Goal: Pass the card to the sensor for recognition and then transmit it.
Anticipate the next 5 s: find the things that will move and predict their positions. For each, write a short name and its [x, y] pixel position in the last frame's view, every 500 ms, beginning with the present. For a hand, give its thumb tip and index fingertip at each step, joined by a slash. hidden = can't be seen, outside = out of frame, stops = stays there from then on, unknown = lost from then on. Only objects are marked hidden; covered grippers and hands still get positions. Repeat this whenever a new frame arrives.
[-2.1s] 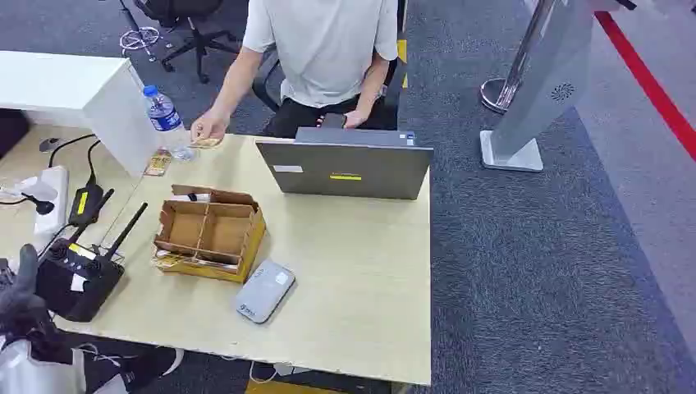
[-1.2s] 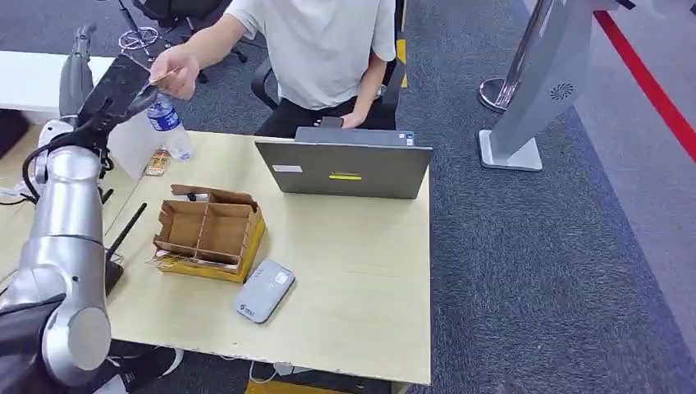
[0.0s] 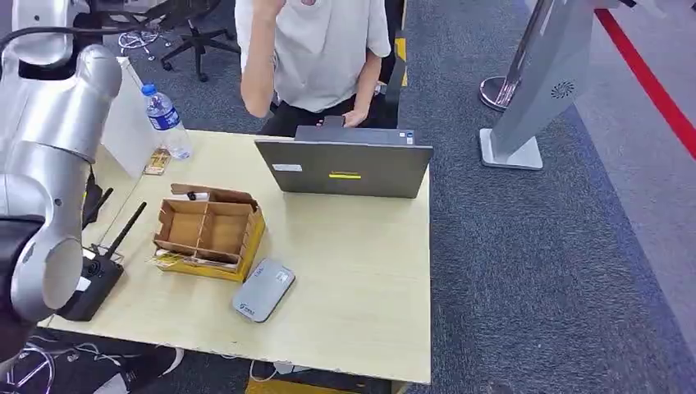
yellow printed card: hidden hidden [246, 205] [261, 238] [275, 273] [273, 278] [262, 254] [227, 104] [193, 40] hidden hidden
robot hand: outside outside [244, 210]/[249, 199] [258, 243]/[264, 232] [270, 277]/[276, 267] [266, 282]/[271, 272] [266, 267]/[272, 256] [220, 112]/[220, 101] [186, 48]/[183, 32] [192, 135]/[195, 106] [198, 221]/[207, 180]
human hand on the left: outside outside [287, 3]/[291, 1] [289, 4]/[293, 1] [291, 6]/[294, 1] [291, 7]/[294, 1] [294, 8]/[296, 1] [254, 10]/[251, 2] [209, 63]/[194, 56] [229, 99]/[220, 97] [249, 135]/[246, 138]

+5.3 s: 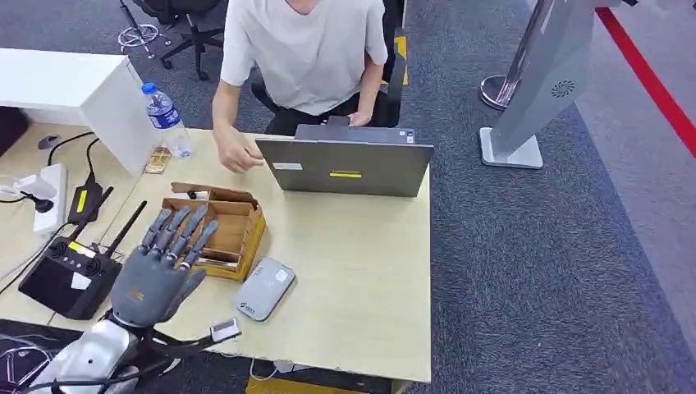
robot hand: [202, 273]/[214, 224] [177, 284]/[193, 226] [185, 256]/[196, 195] [212, 262]/[227, 206] [213, 264]/[231, 210] [213, 266]/[231, 212] [209, 264]/[226, 217] [206, 259]/[218, 230] [204, 249]/[210, 236] [213, 215]/[217, 203] [215, 119]/[211, 98]
human hand on the left: [261, 157]/[262, 163] [275, 131]/[271, 137] [293, 120]/[298, 122] [286, 113]/[289, 119] [308, 113]/[308, 122] [319, 114]/[317, 125] [317, 117]/[312, 127] stops
human hand on the right: [349, 116]/[350, 126] [347, 116]/[344, 125] [327, 112]/[324, 123] [311, 114]/[313, 123] [323, 116]/[323, 124] [327, 116]/[327, 126] [324, 116]/[325, 126] [322, 115]/[324, 126] [319, 116]/[322, 126] [306, 109]/[305, 122] [255, 73]/[242, 96]

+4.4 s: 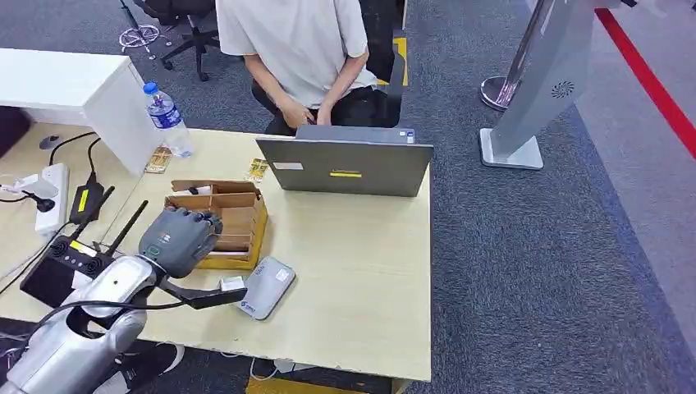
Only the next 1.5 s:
yellow printed card: hidden [237, 115] [243, 92] [249, 69]
robot hand: [213, 238]/[220, 226] [213, 122]/[209, 108] [223, 105]/[219, 57] [234, 88]/[228, 7]
human hand on the right: [319, 118]/[321, 127] [256, 74]/[242, 99] [254, 67]/[239, 83] [252, 61]/[235, 67]

